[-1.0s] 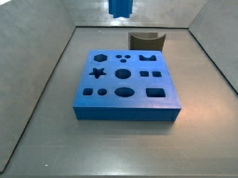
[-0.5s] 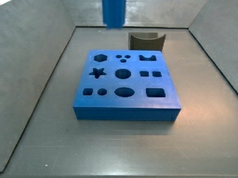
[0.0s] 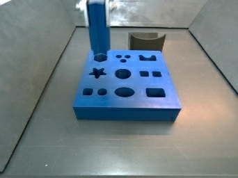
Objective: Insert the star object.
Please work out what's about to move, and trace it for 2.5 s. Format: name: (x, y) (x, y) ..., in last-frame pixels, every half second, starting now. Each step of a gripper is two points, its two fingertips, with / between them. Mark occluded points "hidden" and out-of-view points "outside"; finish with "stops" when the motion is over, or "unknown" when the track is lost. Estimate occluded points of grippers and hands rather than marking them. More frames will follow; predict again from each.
blue star peg: (99, 27) (95, 42) (93, 51) (94, 57) (94, 66) (94, 71)
robot gripper: (87, 25)/(108, 26) (84, 42)/(103, 43) (82, 51)/(99, 54) (84, 57)/(98, 61) (86, 64)/(97, 69) (87, 70)/(97, 75)

